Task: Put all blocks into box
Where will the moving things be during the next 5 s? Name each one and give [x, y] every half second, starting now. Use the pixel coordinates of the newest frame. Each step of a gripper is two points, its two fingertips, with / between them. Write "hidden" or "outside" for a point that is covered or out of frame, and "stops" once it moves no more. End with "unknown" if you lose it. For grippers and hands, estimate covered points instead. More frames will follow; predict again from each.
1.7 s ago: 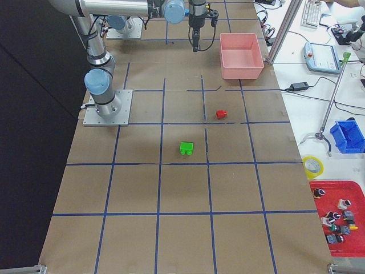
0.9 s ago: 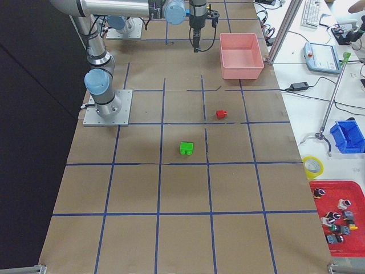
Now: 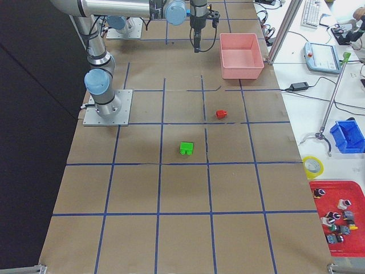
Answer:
robot's left gripper: outside outside outside outside outside outside/[192, 4] [197, 4]/[194, 8] [195, 8]/[192, 13] [194, 10]/[191, 15] stops
robot's right gripper: [198, 41]/[197, 52] [198, 42]/[196, 52] [199, 46]/[198, 57] [202, 67]/[203, 80] [198, 94]/[198, 109] [193, 117]/[191, 132] [196, 130]/[195, 145] [195, 136]/[194, 151] [191, 139]/[190, 154] [189, 140]/[188, 155] [188, 140]/[186, 155]

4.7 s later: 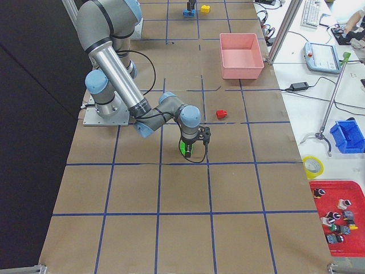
green block: [186, 148] [186, 148] [186, 148] [187, 147] [189, 145] [198, 135] [214, 117] [225, 96] [228, 73] [228, 50] [231, 34]
blue block: [189, 13] hidden hidden hidden hidden [228, 12] [234, 29] [237, 40] hidden hidden [234, 50]
robot's left gripper: [194, 11]/[191, 16] [193, 12]/[191, 16] [196, 7]/[194, 10] outside outside [232, 10]/[235, 13] [237, 29]/[241, 33] [239, 37]/[244, 42] [238, 28]/[244, 34] [232, 3]/[236, 9] outside
robot's right gripper: [189, 140]/[187, 155] [188, 141]/[186, 156] [187, 142]/[186, 156] [187, 143]/[185, 155] [188, 143]/[187, 154] [197, 137]/[196, 148] [216, 118]/[218, 128] [225, 92]/[228, 102] [227, 70]/[230, 80] [227, 41]/[229, 50] [233, 29]/[233, 39]

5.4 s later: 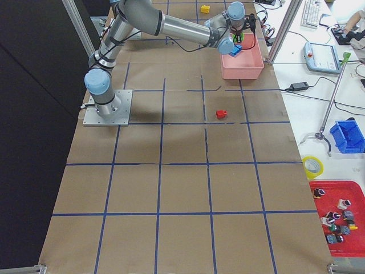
green block: [238, 37] [237, 53] [238, 65] hidden hidden hidden hidden hidden [238, 66] [238, 66] hidden
yellow block: [205, 9] [205, 9] [205, 9] hidden hidden [207, 7] [208, 5] hidden hidden [238, 31] hidden
robot's left gripper: outside outside [210, 2]/[206, 7] [208, 6]/[205, 11] [207, 8]/[204, 13] [207, 9]/[205, 12] outside/[208, 3] outside outside/[227, 1] [233, 21]/[236, 25] [238, 38]/[241, 42]
robot's right gripper: [238, 32]/[239, 42] [240, 32]/[242, 43] [240, 31]/[243, 44] [238, 41]/[243, 53] [231, 60]/[237, 72] [231, 83]/[237, 96] [224, 101]/[229, 114] [217, 107]/[221, 119] [217, 108]/[221, 121] [219, 109]/[222, 121] [219, 113]/[220, 118]

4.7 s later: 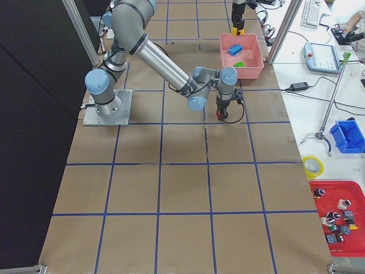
red block: [221, 114] [225, 109] [230, 103] [237, 88] [240, 73] [238, 65] [237, 57] [237, 53] stops
yellow block: [238, 31] hidden hidden hidden hidden hidden hidden [241, 60] stops
robot's left gripper: [235, 30]/[239, 34] [238, 39]/[242, 43] [239, 27]/[243, 33] [230, 1]/[231, 8] outside outside stops
robot's right gripper: [219, 110]/[221, 120] [220, 113]/[221, 117] [225, 105]/[226, 110] [236, 91]/[238, 96] [241, 55]/[242, 60] [241, 34]/[242, 39] [244, 31]/[245, 37] [242, 25]/[244, 39] [237, 25]/[240, 39] [222, 22]/[225, 36] [200, 21]/[204, 33]

